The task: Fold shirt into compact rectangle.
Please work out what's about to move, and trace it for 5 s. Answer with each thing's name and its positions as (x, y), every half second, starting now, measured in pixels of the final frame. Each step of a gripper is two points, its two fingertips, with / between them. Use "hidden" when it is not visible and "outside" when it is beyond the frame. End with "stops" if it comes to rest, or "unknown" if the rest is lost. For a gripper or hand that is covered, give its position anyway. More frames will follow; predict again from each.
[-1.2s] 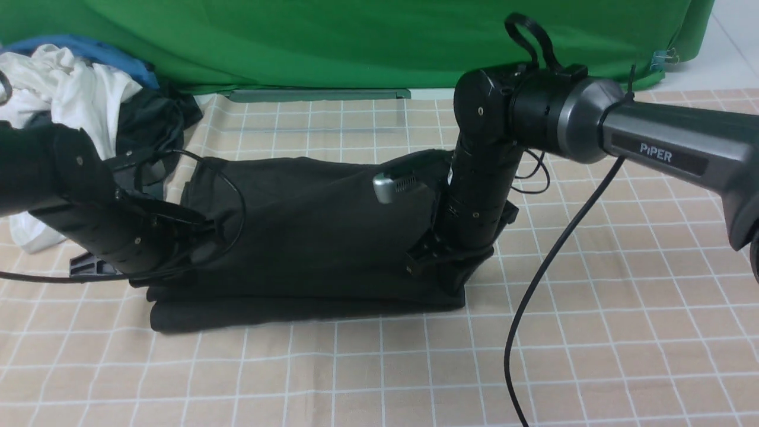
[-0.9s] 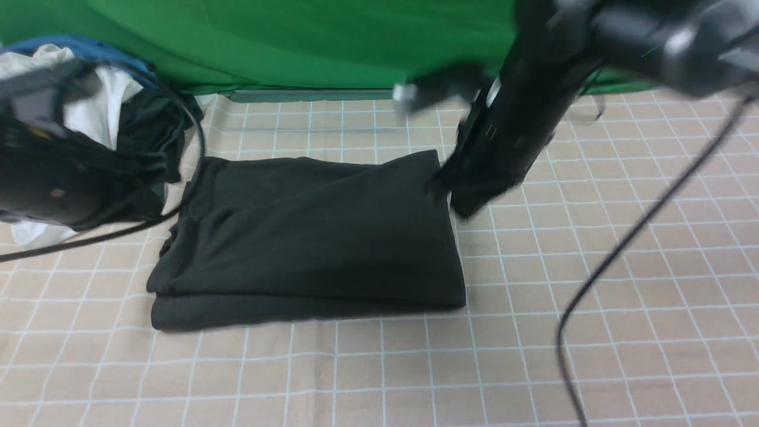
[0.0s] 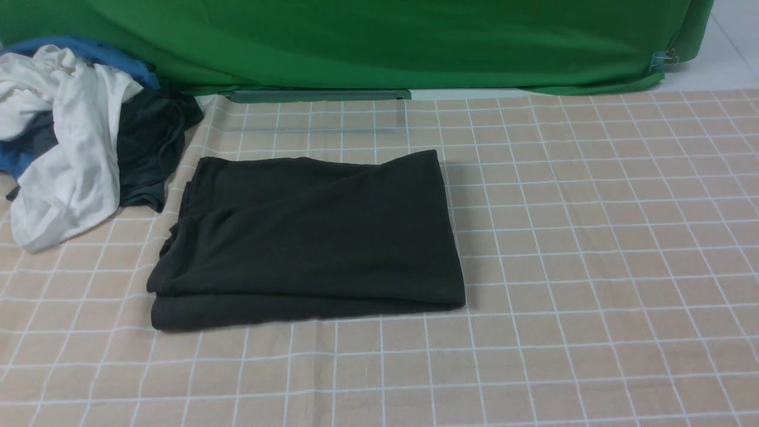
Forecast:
robot's left gripper: outside outside outside (13, 334)/(16, 334) (37, 362)/(39, 362) stops

